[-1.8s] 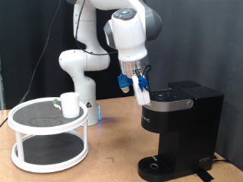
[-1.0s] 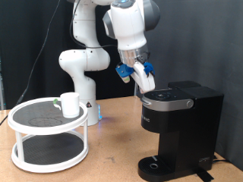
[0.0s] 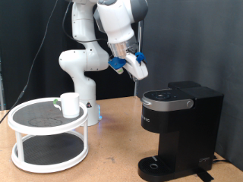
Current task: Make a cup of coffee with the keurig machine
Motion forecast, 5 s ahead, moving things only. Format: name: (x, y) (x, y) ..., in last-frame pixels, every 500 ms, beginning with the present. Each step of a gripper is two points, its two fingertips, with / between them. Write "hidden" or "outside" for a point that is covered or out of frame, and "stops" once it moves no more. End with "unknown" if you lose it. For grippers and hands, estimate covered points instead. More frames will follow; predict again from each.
gripper: (135, 80)/(135, 80) (124, 79)/(124, 79) (118, 78)/(118, 78) (100, 77)/(100, 77) (92, 75)/(92, 75) (72, 75)/(72, 75) (66, 75)/(66, 75) (54, 74)/(54, 74) (52, 77)/(52, 77) (54, 87)/(51, 89) (59, 96)/(56, 100)

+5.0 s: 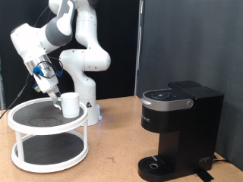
white mug with green-taped handle: (69, 105) (69, 105) (69, 105) (69, 105) (69, 101) (76, 93) (82, 84) (92, 86) (101, 91) (106, 98) (110, 107)
gripper: (59, 96)/(56, 100) (60, 99)/(58, 102) (60, 100)/(59, 102) (59, 101)/(59, 101) (59, 98)/(59, 98) (63, 82)/(63, 82) (68, 78)/(68, 79) (81, 80)/(81, 80) (92, 87)/(92, 87) (98, 89)/(98, 89) (104, 99)/(104, 100)

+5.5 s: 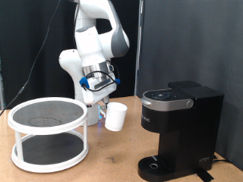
white mug with green-taped handle: (115, 116) (116, 119) (117, 124) (119, 133) (123, 141) (135, 146) (143, 145) (147, 148) (129, 150) (110, 148) (110, 148)
gripper: (106, 108)/(106, 108) (108, 111)/(108, 111) (109, 115)/(109, 115) (110, 125)/(110, 125) (114, 132)/(114, 132) (127, 138)/(127, 138) (138, 137)/(137, 137) (138, 137)/(138, 137) (137, 138)/(136, 142) (137, 139)/(131, 148) (137, 139)/(131, 149)

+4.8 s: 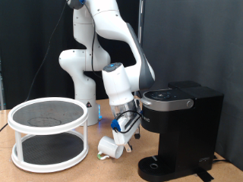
white mug with green-taped handle: (110, 148) (110, 148) (110, 148) (110, 148) (111, 148) (111, 147) (111, 147) (111, 146) (116, 145) (118, 139) (119, 132)
gripper: (137, 139)/(131, 149) (133, 138)/(128, 149) (122, 131)/(119, 144) (112, 131)/(109, 143) (112, 135)/(109, 147) (116, 137)/(113, 149) (116, 140)/(114, 151) (118, 142)/(115, 151) (121, 143)/(117, 151) (130, 137)/(124, 144) (127, 128)/(124, 136)

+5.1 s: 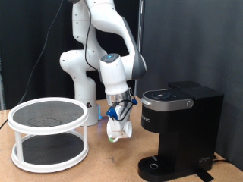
white mug with green-taped handle: (119, 130) (118, 117) (114, 104) (111, 95) (103, 90) (92, 85) (85, 83) (78, 81) (68, 82) (59, 85) (56, 93)
gripper: (127, 126)/(124, 133) (126, 113)/(123, 120) (123, 99)/(121, 107) (119, 93)/(117, 100) (110, 81)/(110, 91) (96, 81)/(96, 91) (92, 79)/(91, 90) (85, 77)/(84, 89) (76, 78)/(74, 90) (64, 84)/(63, 96) (62, 91)/(62, 103)

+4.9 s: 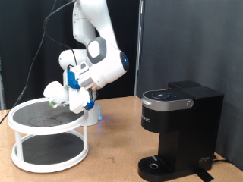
white mug with green-taped handle: (56, 94) (54, 91) (53, 91) (53, 94) (52, 97) (53, 99) (53, 99) (51, 100) (49, 102) (50, 104) (50, 105)
gripper: (62, 92)/(63, 103) (58, 89)/(59, 101) (58, 90)/(59, 102) (57, 93)/(58, 105) (56, 96)/(58, 108) (57, 97)/(59, 109) (57, 97)/(58, 108) (53, 97)/(55, 109) (52, 101)/(55, 112) (52, 102)/(55, 113) (55, 105)/(58, 116)

